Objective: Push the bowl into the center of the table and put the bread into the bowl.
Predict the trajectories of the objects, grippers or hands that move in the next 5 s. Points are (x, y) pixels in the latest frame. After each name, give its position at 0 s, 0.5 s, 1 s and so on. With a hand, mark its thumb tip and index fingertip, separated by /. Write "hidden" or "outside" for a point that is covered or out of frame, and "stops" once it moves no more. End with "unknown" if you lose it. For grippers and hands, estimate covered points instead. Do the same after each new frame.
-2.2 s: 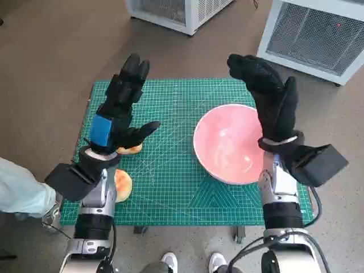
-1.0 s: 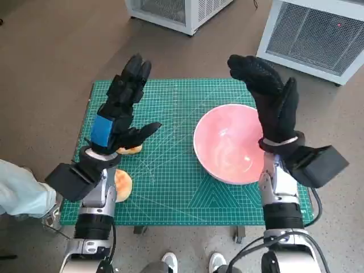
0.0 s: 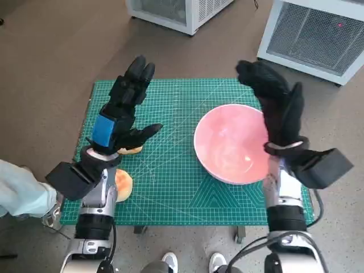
pink bowl: (237, 144) (237, 144) (237, 144) (234, 143) (225, 140) (217, 138) (207, 137) (199, 137) stops
hand on the left: (162, 126)/(140, 57) (161, 126)/(140, 58) (160, 126)/(140, 58) (158, 127)/(138, 60) (155, 129)/(135, 62) (151, 131)/(131, 65) (146, 132)/(125, 67) (143, 132)/(120, 68) (145, 132)/(123, 68) (152, 131)/(131, 66) (165, 124)/(146, 56)
hand on the right: (299, 84)/(241, 63) (313, 94)/(267, 77) (328, 104)/(294, 92) (331, 109)/(303, 100) (315, 105)/(287, 97) (299, 102)/(271, 94) (286, 98)/(258, 91) (277, 95)/(249, 89) (278, 90)/(250, 84) (294, 75)/(264, 66) (297, 65)/(256, 50)

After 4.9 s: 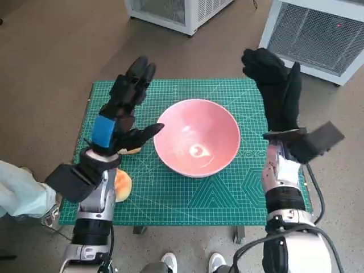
hand on the left: (163, 125)/(143, 57) (171, 123)/(158, 53) (172, 125)/(166, 54) (134, 126)/(136, 57) (115, 136)/(125, 76) (117, 150)/(135, 104) (121, 152)/(138, 113) (123, 152)/(137, 120) (122, 150)/(136, 123) (130, 142)/(147, 115) (141, 134)/(160, 105)
hand on the right: (297, 64)/(260, 50) (298, 71)/(241, 50) (295, 74)/(236, 53) (295, 72)/(237, 51) (293, 71)/(236, 51) (288, 72)/(232, 53) (287, 73)/(231, 52) (290, 72)/(233, 50) (293, 72)/(234, 51) (293, 74)/(234, 52) (294, 75)/(234, 54)

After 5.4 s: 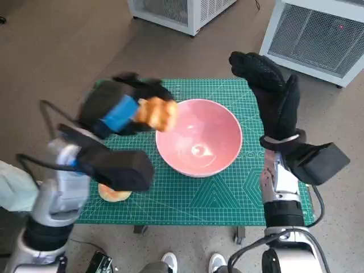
oblong ridged bread: (151, 113) (169, 125) (187, 137) (198, 145) stops
round bread bun: (115, 185) hidden hidden hidden hidden (115, 185) (115, 185) (115, 185) (115, 185) (115, 185) (112, 171)
hand on the left: (149, 127)/(171, 97) (165, 136)/(189, 106) (181, 146)/(207, 116) (177, 155)/(204, 121) (144, 163)/(169, 120) (111, 171)/(134, 119) (101, 189)/(127, 136) (105, 199)/(131, 149) (107, 202)/(130, 157) (109, 200)/(132, 171) (106, 186)/(128, 157)

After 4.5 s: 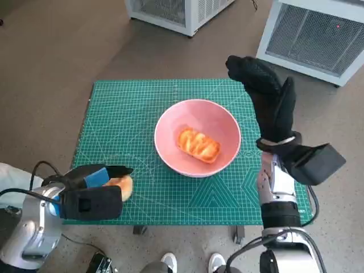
round bread bun: (115, 185) (112, 171) (108, 157) (113, 133) (142, 114) (183, 117) (198, 128) (208, 130) (213, 131) stops
hand on the left: (109, 200)/(132, 171) (106, 186)/(128, 157) (103, 171)/(124, 143) (107, 148)/(128, 118) (134, 130)/(156, 101) (174, 130)/(201, 107) (189, 139)/(214, 116) (191, 138)/(216, 99) (187, 130)/(203, 74) (176, 115)/(169, 44) (163, 112)/(144, 41)
hand on the right: (289, 78)/(231, 58) (290, 78)/(231, 58) (290, 78)/(231, 58) (291, 78)/(233, 58) (294, 78)/(235, 58) (295, 79)/(236, 58) (299, 79)/(239, 58) (301, 80)/(243, 58) (303, 80)/(245, 58) (304, 77)/(244, 55) (304, 70)/(243, 48)

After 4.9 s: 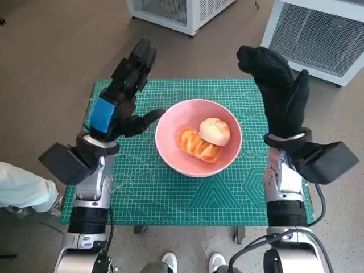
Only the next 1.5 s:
hand on the left: (164, 111)/(146, 40) (159, 115)/(138, 42) stops
hand on the right: (305, 71)/(243, 48) (301, 67)/(239, 45) (301, 64)/(239, 43) (301, 62)/(239, 41)

